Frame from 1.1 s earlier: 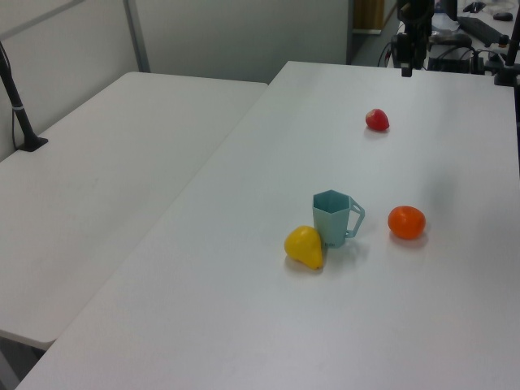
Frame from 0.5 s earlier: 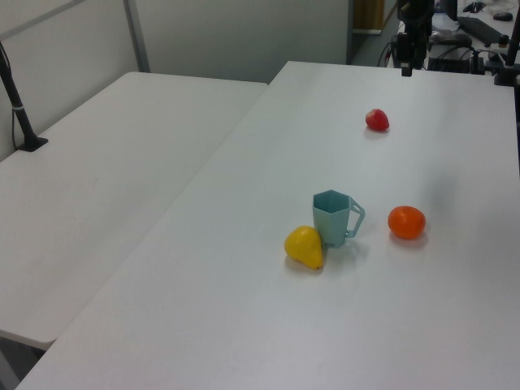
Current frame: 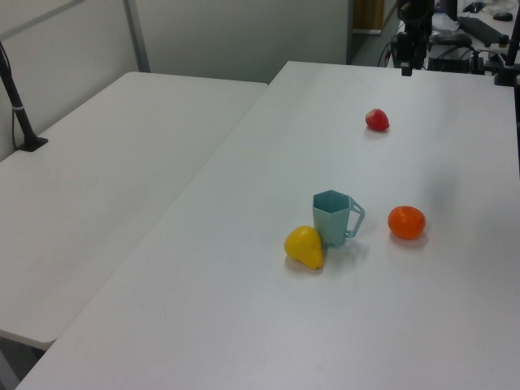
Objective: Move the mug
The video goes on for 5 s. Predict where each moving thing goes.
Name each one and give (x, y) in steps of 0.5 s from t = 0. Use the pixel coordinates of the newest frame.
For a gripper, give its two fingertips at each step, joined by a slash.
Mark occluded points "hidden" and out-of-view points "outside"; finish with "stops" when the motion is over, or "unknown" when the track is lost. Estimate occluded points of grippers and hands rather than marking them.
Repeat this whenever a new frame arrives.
gripper: (420, 59)/(407, 75) (420, 59)/(407, 75) (420, 59)/(407, 75) (420, 58)/(407, 75) (418, 57)/(407, 74) (394, 70)/(395, 84) (367, 127)/(368, 146) (362, 167)/(365, 188) (367, 188)/(370, 209) (362, 209)/(361, 227) (360, 218)/(359, 228)

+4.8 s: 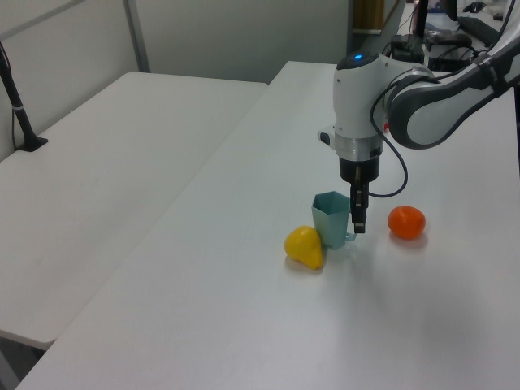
light teal hexagonal mug: (334, 220) (332, 218) (329, 199) (339, 147) (356, 118) (366, 124) (368, 137) (370, 143) stops
gripper: (360, 217)/(359, 232) (359, 217)/(358, 225) (357, 209)/(356, 216) (359, 148)/(356, 153) (386, 115)/(382, 119) (390, 127)/(387, 132) (393, 141)/(390, 145) (395, 143)/(391, 149) (399, 129)/(388, 145) (410, 74)/(393, 90) (412, 61)/(395, 76)

